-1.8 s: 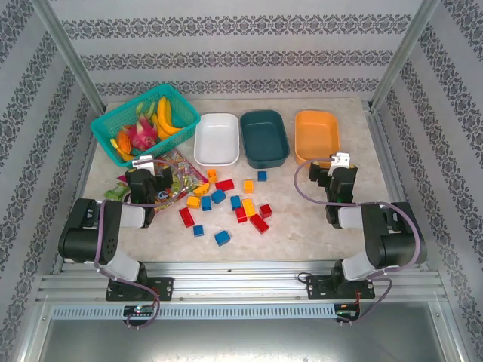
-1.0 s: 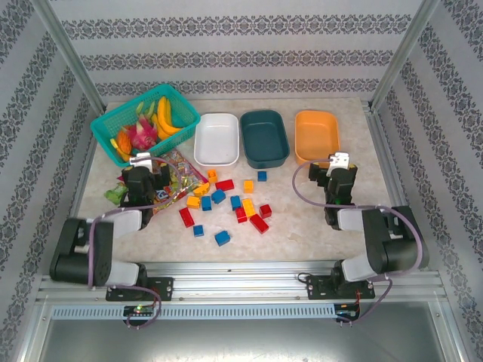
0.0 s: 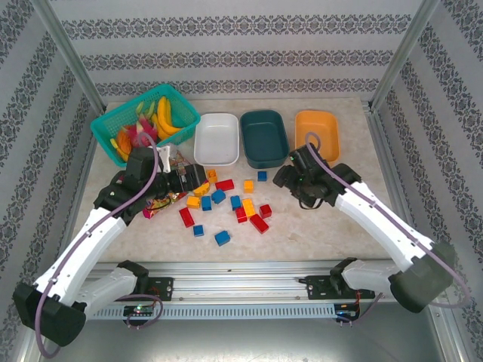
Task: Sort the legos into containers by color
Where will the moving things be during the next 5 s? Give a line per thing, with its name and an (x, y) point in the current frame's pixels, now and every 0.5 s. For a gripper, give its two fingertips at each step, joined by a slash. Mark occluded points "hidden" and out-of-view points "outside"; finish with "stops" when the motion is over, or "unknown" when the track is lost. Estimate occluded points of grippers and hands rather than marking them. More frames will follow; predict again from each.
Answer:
small red brick: (265, 211) (265, 211) (264, 211) (272, 187) (310, 150) (315, 147) stops
robot's left gripper: (182, 178)/(204, 173) (204, 194)/(222, 194) (206, 196)/(224, 197) (206, 194)/(225, 193) (226, 160)/(246, 154) (244, 145)/(265, 137) (227, 156)/(249, 148) (206, 178)/(225, 172) (207, 175)/(223, 172) (205, 178)/(220, 176) (208, 178)/(217, 177)
robot's right gripper: (280, 181)/(299, 195) (261, 196)/(274, 213) (261, 205)/(268, 215) (265, 195)/(270, 201) (318, 142)/(324, 147) (313, 146)/(320, 151) (307, 132)/(320, 140) (258, 171)/(274, 174) (254, 183)/(270, 184) stops

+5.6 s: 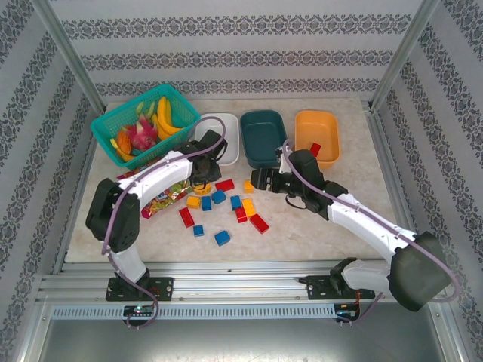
robot's left gripper: (203, 179)/(211, 177) (210, 138)/(217, 135) (211, 148)/(221, 145) (208, 146)/(225, 142) (206, 151)/(223, 145) (202, 166)/(218, 159) (206, 179)/(221, 172) (216, 166)/(230, 157) (222, 150)/(236, 141) (219, 150)/(234, 141) (197, 167)/(214, 160)
robot's right gripper: (251, 176)/(266, 178) (252, 171)/(268, 172) (248, 163)/(266, 166) (259, 178)/(275, 180) (257, 175)/(272, 176) (259, 178)/(269, 178) (262, 181)/(269, 181) (259, 148)/(266, 148) (260, 144)/(266, 145) (257, 140)/(269, 142) (248, 139)/(263, 139)

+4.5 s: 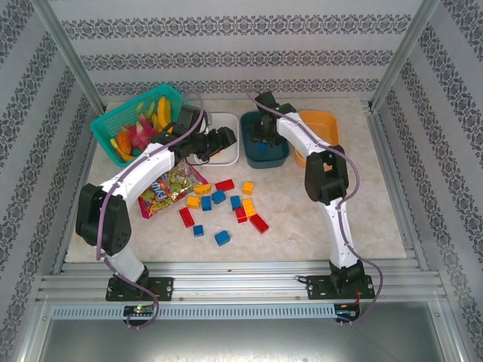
long yellow brick: (202, 189) (202, 189) (202, 189) (201, 189) (201, 190) (201, 182) (206, 157) (209, 149) (208, 156) stops
robot's left gripper: (219, 150)/(234, 141) (197, 167)/(214, 160) (196, 182)/(209, 186) (198, 186)/(209, 191) (201, 190)/(208, 193) (202, 189)/(207, 191) (213, 143)/(218, 144) (204, 147)/(210, 147) (204, 156)/(213, 155) (200, 152)/(216, 149) (184, 171)/(201, 164)
robot's right gripper: (257, 140)/(269, 141) (248, 140)/(262, 140) (248, 190)/(261, 189) (246, 189)/(259, 189) (247, 189)/(259, 189) (247, 188)/(259, 188) (246, 172)/(258, 173) (247, 168)/(259, 169) (242, 166)/(254, 169) (241, 175)/(254, 175) (232, 199)/(244, 195)

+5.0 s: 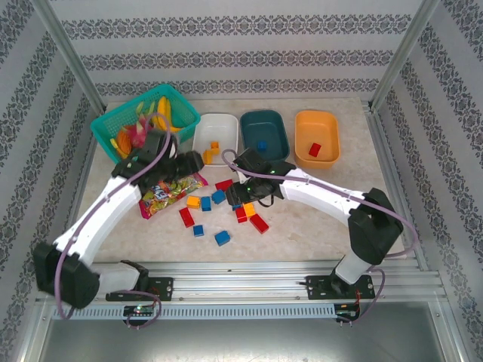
tall blue brick: (235, 202) (235, 202) (235, 202) hidden hidden hidden hidden hidden (257, 155) stops
robot's left gripper: (185, 169)/(201, 163) (177, 203)/(192, 196) (178, 203)/(192, 196) (179, 202)/(193, 195) (180, 201)/(194, 193) (191, 183)/(205, 175) (214, 161)/(228, 153) (214, 159)/(228, 151) (203, 165)/(219, 158) (187, 196)/(204, 187) (190, 207)/(198, 193)
robot's right gripper: (232, 198)/(244, 195) (228, 200)/(241, 196) (228, 202)/(241, 198) (230, 201)/(243, 196) (231, 203)/(239, 200) (241, 160)/(249, 159) (254, 149)/(260, 149) (251, 151)/(263, 152) (254, 129)/(267, 128) (240, 210)/(254, 204) (232, 213)/(245, 205)

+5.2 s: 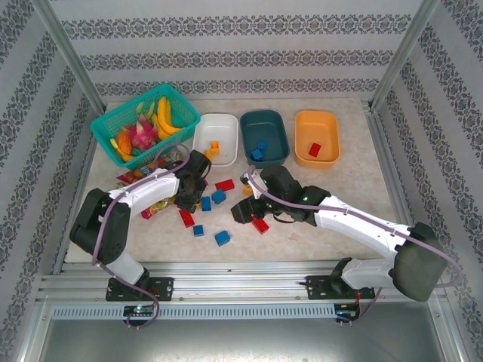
square yellow brick: (193, 202) hidden hidden hidden (224, 158) (221, 160) (220, 159) (220, 159) (220, 159) hidden hidden
long red brick: (186, 217) (186, 217) (186, 217) (186, 217) (186, 217) (186, 217) (186, 217) (186, 217) (186, 217) (248, 181) (310, 145)
robot's left gripper: (192, 207)/(198, 193) (193, 208)/(198, 197) (190, 194)/(194, 188) (223, 146)/(230, 143) (220, 159)/(227, 158) (212, 161)/(226, 158) (168, 165)/(185, 159) (140, 221)/(155, 212) (144, 222)/(159, 214) (195, 191)/(207, 183) (243, 161)/(254, 155)
robot's right gripper: (232, 212)/(245, 205) (232, 212)/(244, 205) (234, 205)/(246, 199) (246, 162)/(260, 162) (247, 158)/(260, 160) (245, 163)/(259, 164) (200, 208)/(214, 200) (178, 222)/(195, 215) (184, 218)/(191, 215) (232, 155)/(241, 155) (307, 144)/(314, 145)

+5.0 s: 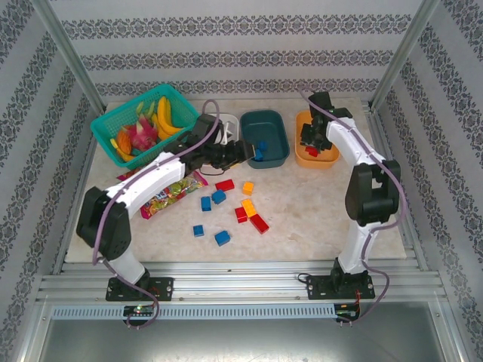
small red brick: (315, 149) (315, 149) (303, 132) (303, 131) (303, 130) (303, 130) (303, 130) hidden hidden (303, 130) (303, 130)
long yellow brick: hidden (208, 158) (208, 158) hidden hidden hidden hidden (208, 158) (217, 160) (218, 160) hidden
long red brick: (310, 145) (322, 149) (324, 154) hidden hidden hidden (324, 155) hidden (324, 155) stops
square yellow brick: (248, 188) (248, 188) (248, 188) (248, 188) (247, 185) (247, 179) (242, 167) (230, 146) stops
robot's left gripper: (242, 161)/(254, 155) (252, 156)/(263, 151) (251, 158)/(263, 153) (240, 170)/(253, 167) (240, 184)/(256, 186) (245, 184)/(252, 185) (236, 150)/(243, 150) (225, 143)/(232, 142) (224, 148)/(236, 146) (210, 131)/(224, 127) (173, 189)/(187, 182)
robot's right gripper: (307, 143)/(314, 145) (321, 148)/(328, 150) (316, 150)/(329, 154) (294, 130)/(311, 135) (274, 193)/(290, 196) (275, 194)/(290, 198) (261, 187)/(276, 188) (252, 157)/(267, 160) (253, 161)/(269, 164) (232, 186)/(248, 181) (217, 211)/(234, 200)

